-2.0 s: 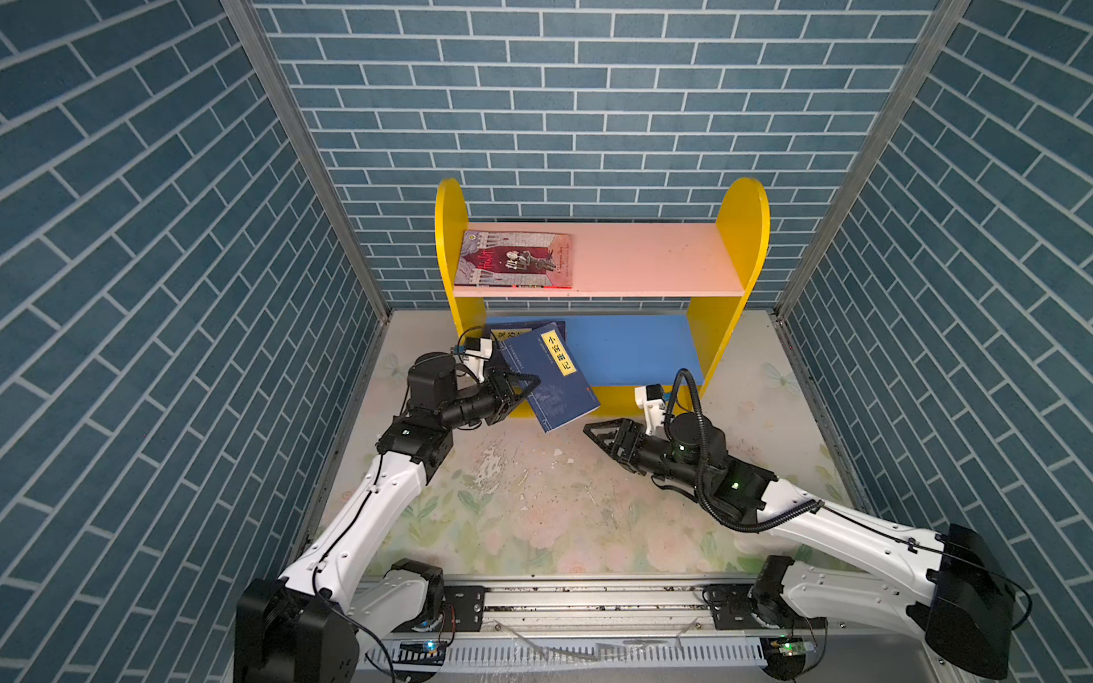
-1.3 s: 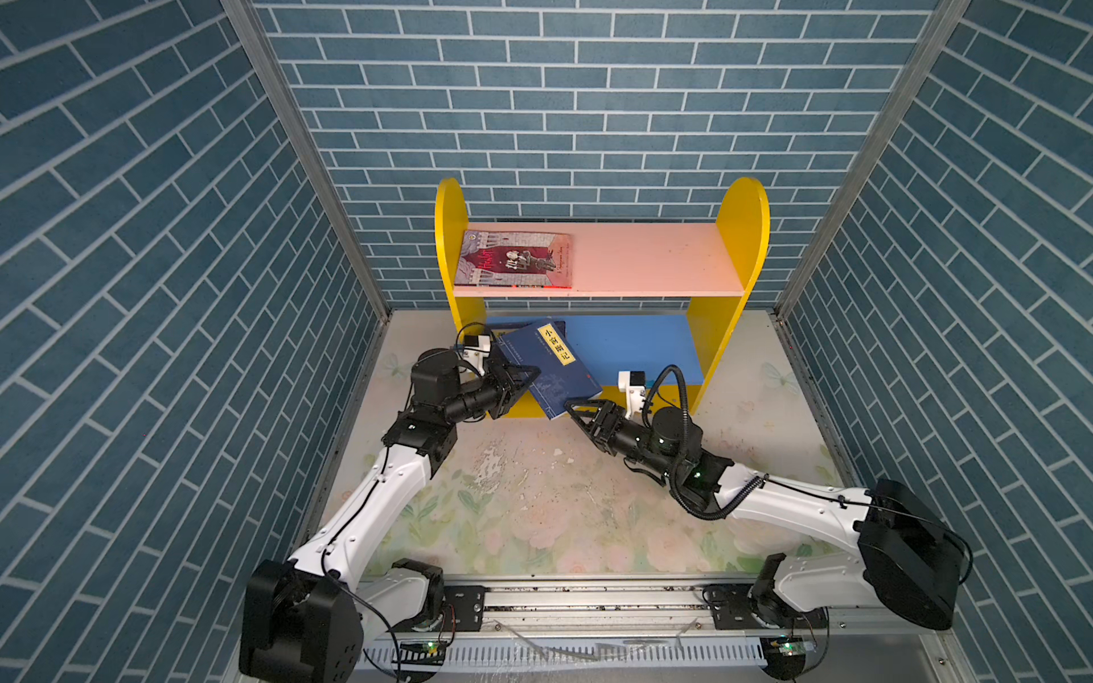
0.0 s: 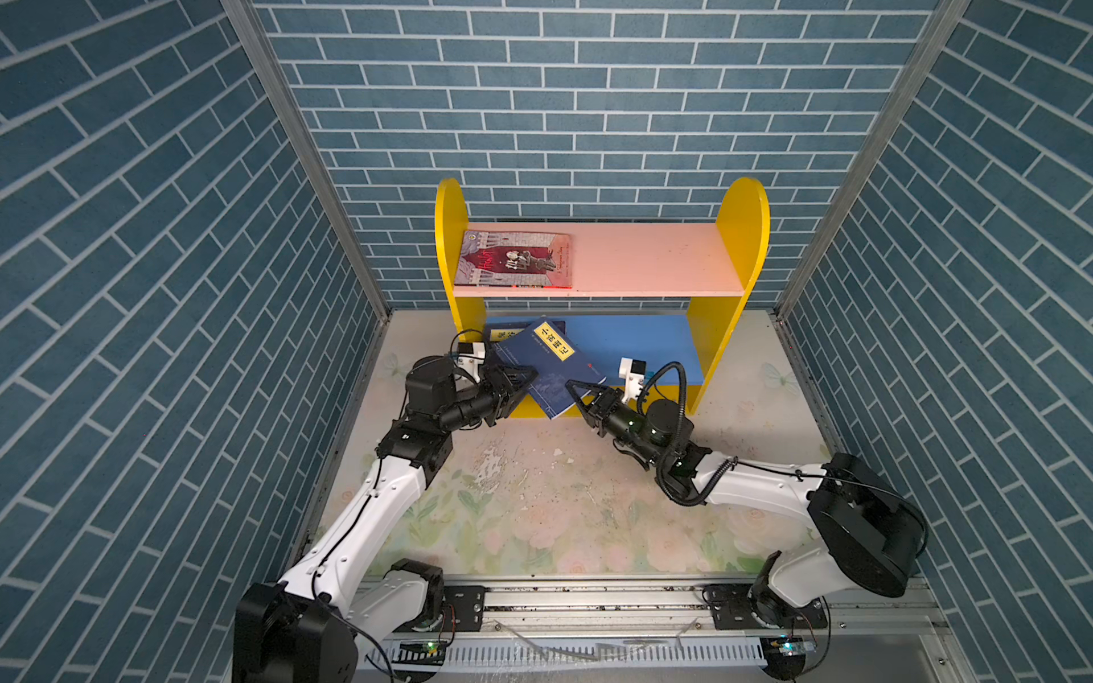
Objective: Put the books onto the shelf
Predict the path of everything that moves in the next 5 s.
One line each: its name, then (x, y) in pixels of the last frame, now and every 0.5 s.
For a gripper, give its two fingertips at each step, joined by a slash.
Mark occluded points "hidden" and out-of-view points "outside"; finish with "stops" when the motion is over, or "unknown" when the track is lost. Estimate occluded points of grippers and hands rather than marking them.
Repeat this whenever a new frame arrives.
robot's left gripper: (532, 383)/(536, 372) (531, 397)/(537, 379) (533, 389)/(536, 377) (534, 384)/(535, 381) (535, 374)/(535, 371) (510, 396)/(516, 377) stops
robot's right gripper: (569, 383)/(569, 384) (564, 377)/(564, 378) (558, 382)/(558, 383) (552, 370)/(554, 381) (555, 374)/(556, 378) (566, 366)/(567, 368) (566, 360)/(566, 361) (565, 352)/(565, 354) (561, 349)/(565, 356) (568, 346)/(577, 356) (577, 345)/(583, 351)

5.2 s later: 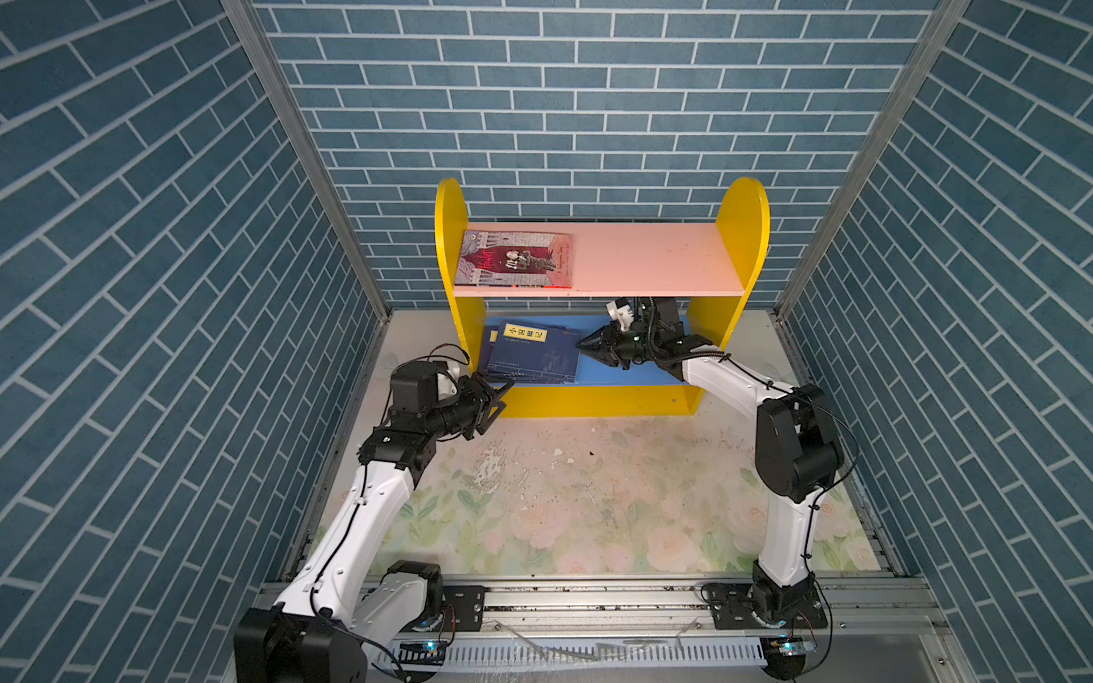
robot's left gripper: (504, 402)/(512, 381) (504, 402)/(512, 381) (504, 401)/(511, 380) (504, 399)/(512, 378) (504, 399)/(512, 378) (501, 395)/(509, 376) (491, 378)/(509, 371) (473, 382)/(491, 374) (487, 401)/(500, 390) (494, 383)/(505, 374) (494, 378)/(505, 368)
robot's right gripper: (578, 344)/(581, 349) (575, 341)/(578, 344) (570, 337)/(572, 339) (562, 340)/(565, 343) (560, 336)/(563, 339) (560, 336)/(567, 344) (579, 360)/(586, 366) (535, 413)/(543, 410) (554, 413)/(561, 411) (587, 398)/(596, 396) (592, 402)/(601, 400)

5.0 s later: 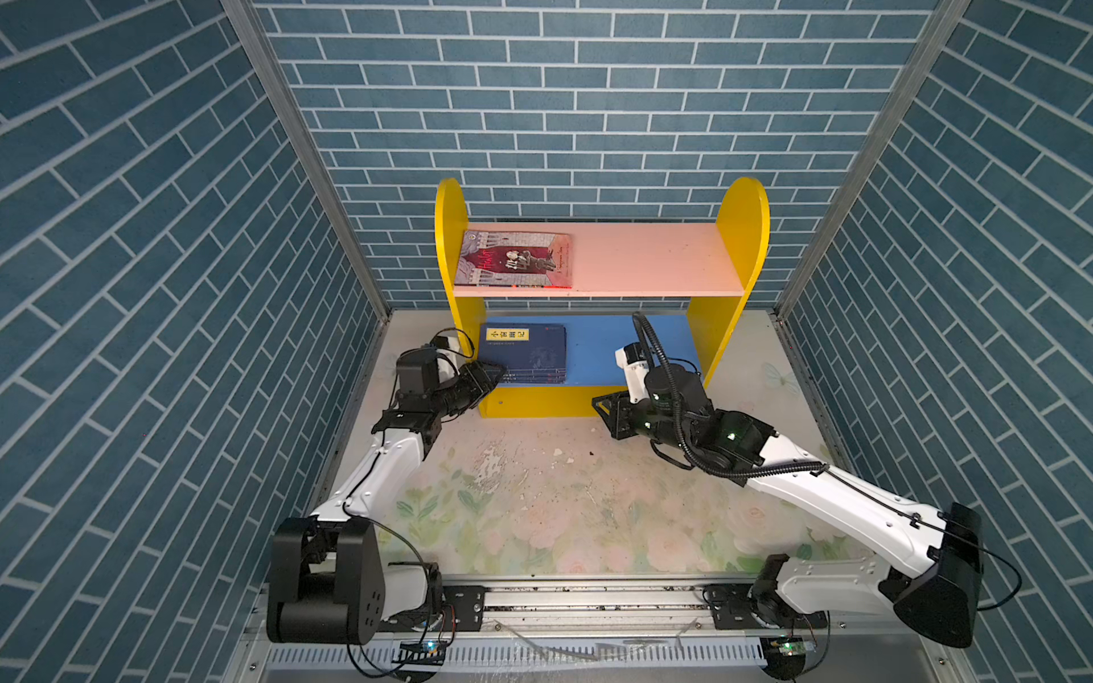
robot's left gripper: (494, 378)/(505, 368) (494, 374)/(504, 364) (486, 395)/(505, 384) (433, 408)/(474, 409) (408, 428)/(450, 418) (418, 419)/(456, 413) (413, 407)/(451, 403) (413, 404)/(453, 403) (412, 411)/(452, 408) (425, 404)/(465, 406) (434, 397)/(474, 400)
robot's right gripper: (592, 402)/(601, 400) (593, 403)/(602, 401) (602, 413)/(641, 405) (672, 406)/(720, 399) (739, 387)/(790, 395) (752, 408)/(797, 422) (749, 409)/(792, 422) (749, 402)/(792, 415) (747, 402)/(790, 414) (738, 402)/(779, 412) (735, 397)/(776, 406)

